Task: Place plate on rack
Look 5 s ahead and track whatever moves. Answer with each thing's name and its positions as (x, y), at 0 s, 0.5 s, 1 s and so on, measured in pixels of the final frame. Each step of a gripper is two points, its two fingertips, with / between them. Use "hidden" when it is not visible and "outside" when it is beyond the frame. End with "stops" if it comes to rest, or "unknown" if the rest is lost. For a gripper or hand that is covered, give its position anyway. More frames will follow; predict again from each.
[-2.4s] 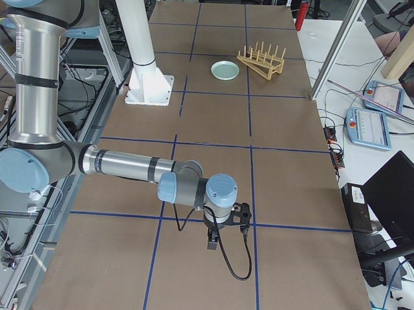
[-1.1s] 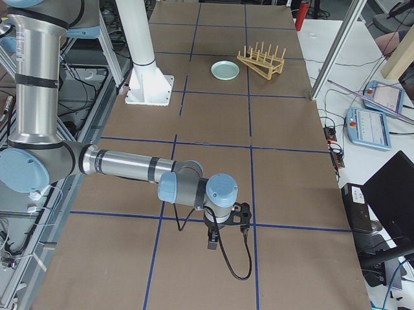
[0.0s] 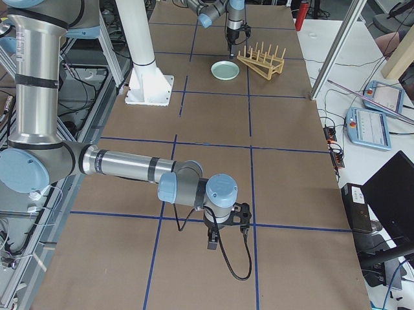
pale green plate: (225, 70) (225, 70) (225, 70) (224, 69) (238, 57) (254, 46) (270, 35) (279, 31) (280, 34) (279, 35) (279, 38)
right gripper: (231, 59)/(231, 56) (227, 71)/(227, 67) (224, 82)/(224, 78) (224, 80)/(224, 78) (241, 59)/(240, 57) (257, 40)/(257, 38) (273, 25)/(273, 23) (282, 19)/(281, 17) (282, 23)/(282, 21) (282, 25)/(281, 23) (281, 29)/(281, 27)

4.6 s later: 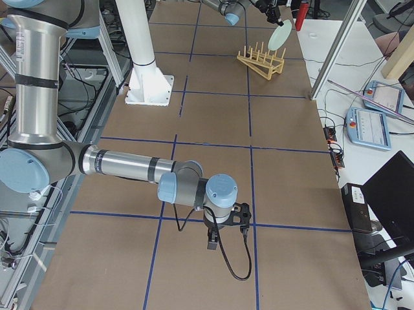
pale green plate: (279, 35) (279, 39) (278, 43) (277, 46) (276, 49) stops
right gripper: (282, 25)/(281, 23) (281, 30)/(280, 28) (280, 34)/(279, 33) (279, 38)/(278, 36) (278, 42)/(277, 39) (277, 45)/(276, 41) outside outside outside outside outside

